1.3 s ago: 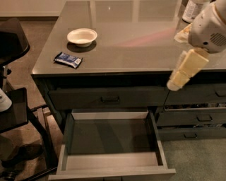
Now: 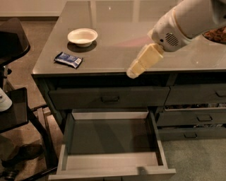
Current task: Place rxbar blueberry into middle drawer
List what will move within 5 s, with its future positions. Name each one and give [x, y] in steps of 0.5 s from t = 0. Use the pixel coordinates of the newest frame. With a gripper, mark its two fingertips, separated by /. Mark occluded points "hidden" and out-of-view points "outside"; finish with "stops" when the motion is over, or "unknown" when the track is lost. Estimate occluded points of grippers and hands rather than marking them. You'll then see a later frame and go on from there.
robot gripper: [131, 76]/[133, 66] [111, 73]/[114, 64] [92, 71]/[96, 62] [81, 70]/[85, 60] [77, 69]/[82, 59] [71, 68]/[75, 59] [65, 69]/[69, 58] [62, 70]/[66, 58] [62, 71]/[66, 57] [62, 70]/[67, 57] [64, 67]/[68, 56]

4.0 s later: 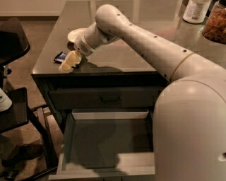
blue snack bar: [69, 60] [69, 60] [68, 60] [68, 60] [68, 59] [70, 60] [76, 62] [81, 65] [85, 70] [88, 76] [92, 84]
robot gripper: [62, 71]/[66, 57] [62, 70]/[67, 57] [64, 67]/[68, 56] [65, 64]/[69, 55] [65, 63]/[69, 55] [67, 64]/[71, 56] [73, 66]/[76, 56] [79, 70]/[82, 58] [82, 75]/[85, 63] [85, 81]/[87, 68] [91, 89]/[91, 76]

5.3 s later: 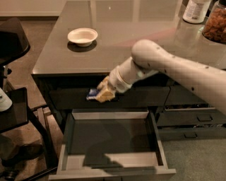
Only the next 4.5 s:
blue snack bar: [99, 95] [107, 108] [113, 118] [112, 122] [111, 123] [113, 128] [115, 134] [118, 138] [119, 141] [119, 143]
robot gripper: [98, 100]/[99, 88] [105, 111]/[106, 100] [111, 122]/[111, 110] [110, 126]/[110, 115] [109, 127]/[110, 116] [111, 132]/[111, 122] [113, 138]/[113, 128] [116, 142]/[115, 132] [117, 145]/[116, 135] [118, 147]/[117, 137]

